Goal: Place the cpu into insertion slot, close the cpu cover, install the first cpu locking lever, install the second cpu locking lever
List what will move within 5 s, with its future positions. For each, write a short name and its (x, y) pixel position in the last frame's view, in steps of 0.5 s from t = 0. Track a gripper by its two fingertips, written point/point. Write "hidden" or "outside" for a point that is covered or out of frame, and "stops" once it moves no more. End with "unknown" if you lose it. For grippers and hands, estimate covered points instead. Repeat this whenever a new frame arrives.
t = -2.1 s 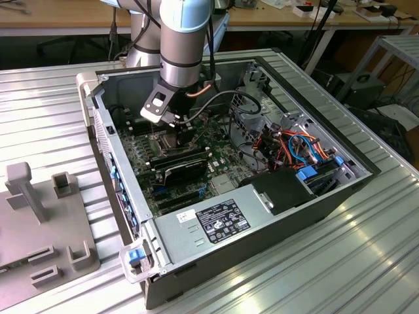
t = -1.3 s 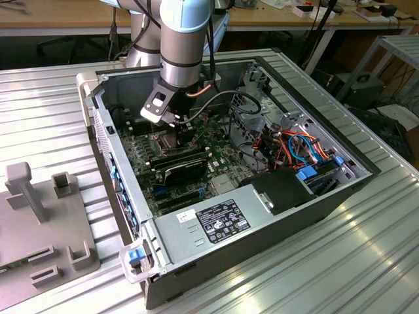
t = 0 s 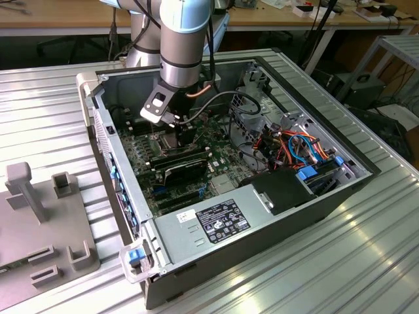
gripper: (181, 147)/(171, 131) (181, 147)/(171, 130) (181, 145)/(171, 128) (181, 142)/(173, 128) (179, 136)/(176, 131) (178, 132)/(177, 132) (177, 132)/(177, 132) (177, 132)/(177, 132) (178, 132)/(177, 132) (178, 130)/(178, 129) (178, 128)/(178, 128)

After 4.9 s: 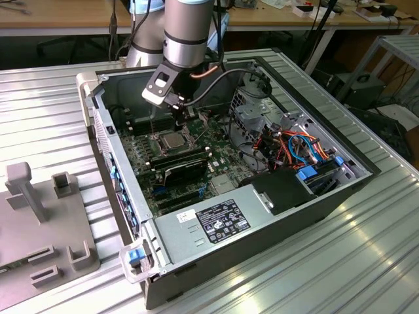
gripper: (178, 128)/(178, 128) (178, 128)/(178, 128) (178, 128)/(178, 128) (178, 128)/(178, 128) (179, 125)/(178, 125) (179, 123)/(179, 123) (179, 122)/(179, 122) (180, 122)/(180, 122) (184, 121)/(184, 121) stops

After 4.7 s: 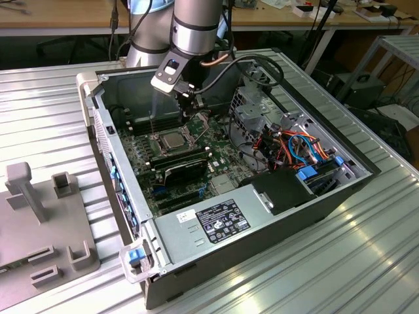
gripper: (185, 120)/(185, 120) (186, 118)/(186, 117) (193, 116)/(193, 116) (197, 115)/(197, 115) (199, 114)/(199, 114) (204, 112)/(203, 112) (211, 111)/(211, 110) (213, 112)/(213, 111) (212, 115)/(212, 115) stops

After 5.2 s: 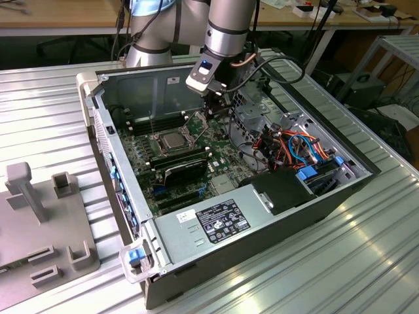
gripper: (209, 117)/(209, 117) (207, 117)/(207, 117) (204, 118)/(204, 118) (204, 118)/(204, 118) (204, 118)/(204, 118) (204, 119)/(203, 118) (201, 119)/(201, 119) (200, 119)/(200, 119) stops

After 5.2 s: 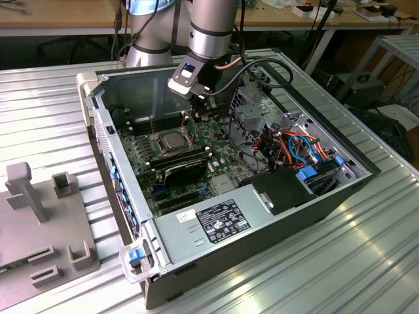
metal CPU socket cover: (187, 125) (178, 135) (174, 139) stops
gripper: (197, 120)/(197, 120) (195, 120)/(195, 120) (194, 121)/(194, 121) (194, 121)/(194, 121) (191, 121)/(191, 121) (189, 122)/(189, 122) (187, 123)/(187, 123) (185, 124)/(185, 123) (182, 124)/(182, 124) (180, 125)/(180, 125) (179, 125)/(179, 125)

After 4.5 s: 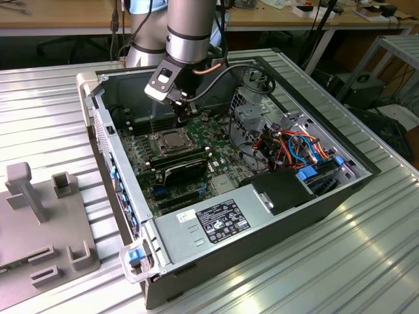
gripper: (180, 125)/(180, 125) (179, 125)/(179, 125) (179, 125)/(179, 125) (179, 125)/(179, 125) (176, 126)/(176, 126) (176, 125)/(176, 125) (176, 125)/(175, 124) (175, 125)/(175, 125) (171, 125)/(171, 125) (167, 126)/(167, 126) (164, 127)/(164, 127)

